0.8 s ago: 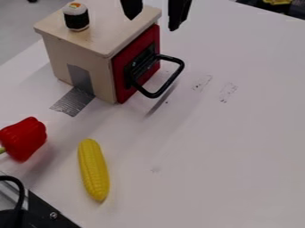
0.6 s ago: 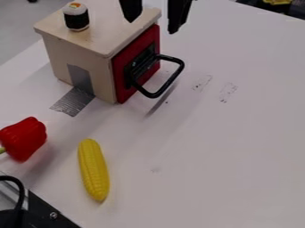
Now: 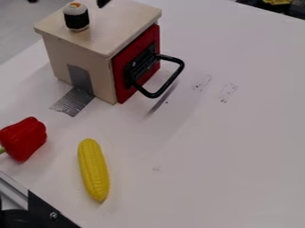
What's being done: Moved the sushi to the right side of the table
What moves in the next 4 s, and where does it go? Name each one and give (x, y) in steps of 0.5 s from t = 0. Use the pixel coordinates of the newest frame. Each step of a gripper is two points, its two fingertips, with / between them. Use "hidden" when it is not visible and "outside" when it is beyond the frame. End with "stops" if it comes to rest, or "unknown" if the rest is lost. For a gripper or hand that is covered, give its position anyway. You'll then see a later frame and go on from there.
sushi roll: (76, 17) (76, 17) (76, 16) (76, 15) (89, 13) (117, 22) (193, 77) (212, 130) (211, 152)
black robot gripper: (65, 0)/(100, 7) (47, 2)/(79, 10) (46, 12)/(78, 21) (51, 18)/(81, 27) (71, 19)/(95, 25) (105, 29)/(123, 36) (177, 82)/(196, 92) (196, 130)/(218, 145) (192, 137)/(224, 159)

